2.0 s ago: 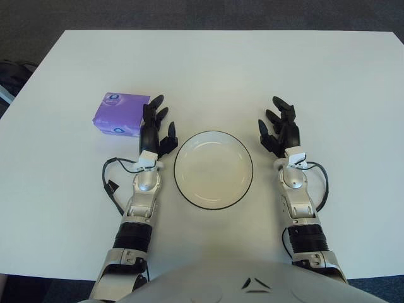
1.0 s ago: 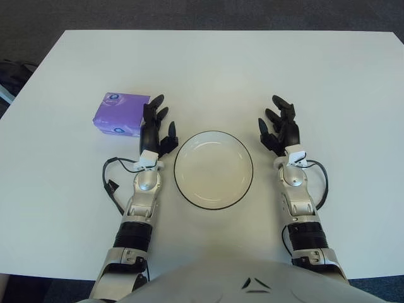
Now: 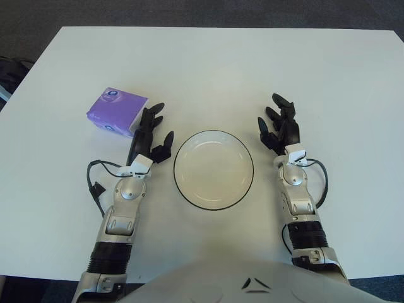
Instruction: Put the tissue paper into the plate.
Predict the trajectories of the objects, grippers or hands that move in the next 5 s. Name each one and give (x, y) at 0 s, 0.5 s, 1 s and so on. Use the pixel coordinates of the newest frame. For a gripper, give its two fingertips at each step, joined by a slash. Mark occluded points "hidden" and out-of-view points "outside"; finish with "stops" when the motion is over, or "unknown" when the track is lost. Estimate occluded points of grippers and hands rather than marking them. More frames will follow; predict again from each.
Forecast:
left gripper: (172, 132)/(163, 104) (171, 117)/(161, 79) (174, 116)/(164, 73) (171, 110)/(161, 62) (145, 92)/(134, 28) (115, 87)/(118, 30) (104, 91)/(115, 37) (95, 111)/(116, 64) (104, 116)/(128, 71) (112, 114)/(135, 73) (113, 115)/(134, 77)
right gripper: (259, 117)/(273, 95) (257, 116)/(271, 93) (256, 116)/(270, 93) (254, 115)/(269, 92) (252, 114)/(266, 92) (251, 112)/(265, 90) (247, 111)/(262, 88) stops

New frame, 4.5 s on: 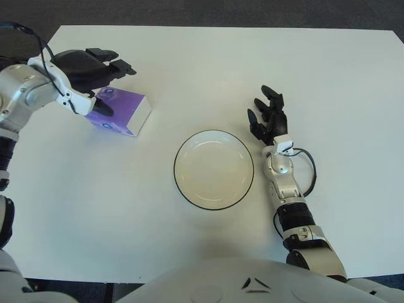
left gripper: (112, 114)/(135, 73) (113, 115)/(134, 77) (114, 116)/(132, 80) (114, 117)/(131, 84) (111, 117)/(131, 83) (108, 115)/(131, 79) (106, 114)/(132, 78) (112, 119)/(135, 84) (118, 124)/(138, 90) (121, 126)/(141, 93) (123, 127)/(142, 94)

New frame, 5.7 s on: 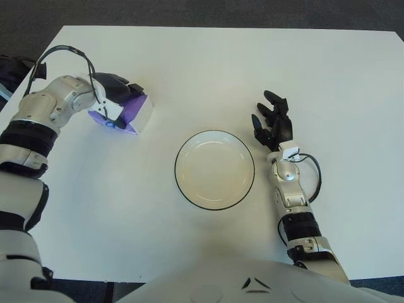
purple tissue pack: (121, 110) (122, 109) (123, 108) (124, 105) (126, 102) (127, 99) (130, 95) (135, 77) (143, 71) (160, 85) (185, 101)
left gripper: (125, 128)/(144, 95) (127, 127)/(144, 94) (127, 125)/(143, 93) (129, 120)/(142, 91) (131, 116)/(141, 89) (132, 113)/(144, 87) (133, 110)/(147, 84) (138, 94)/(154, 64) (144, 91)/(162, 58) (156, 106)/(180, 72) (173, 122)/(208, 89)

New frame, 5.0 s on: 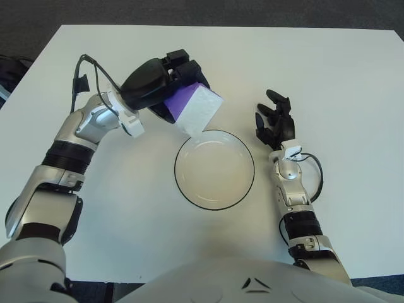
purple tissue pack: (185, 101) (201, 113) (209, 118) (211, 126) (213, 135) (214, 142) (214, 145) (213, 149) (212, 156) (214, 164) (213, 165)
left gripper: (173, 122)/(208, 89) (187, 132)/(223, 104) (194, 136)/(232, 109) (195, 144)/(236, 119) (196, 152)/(239, 129) (196, 159)/(241, 137) (195, 164)/(241, 140) (194, 168)/(239, 144) (193, 171)/(239, 144) (193, 170)/(242, 139) (194, 168)/(244, 133)

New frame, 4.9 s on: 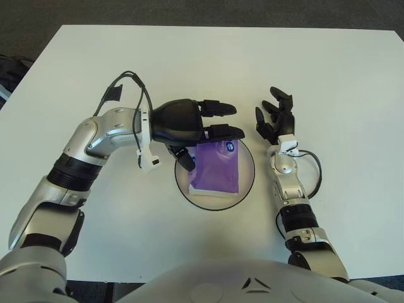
left gripper: (193, 169)/(244, 135) (196, 163)/(245, 125) (198, 156)/(246, 116) (198, 130)/(229, 73) (192, 109)/(206, 51) (182, 91)/(177, 43) (170, 91)/(160, 58) (168, 95)/(157, 66) (164, 94)/(150, 69) (163, 94)/(149, 69) (163, 98)/(149, 68)

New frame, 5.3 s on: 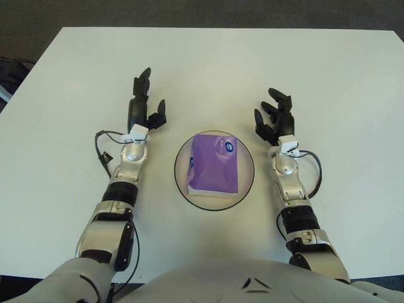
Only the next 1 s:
left gripper: (163, 100)/(150, 68) (164, 114)/(151, 78) (162, 124)/(151, 91)

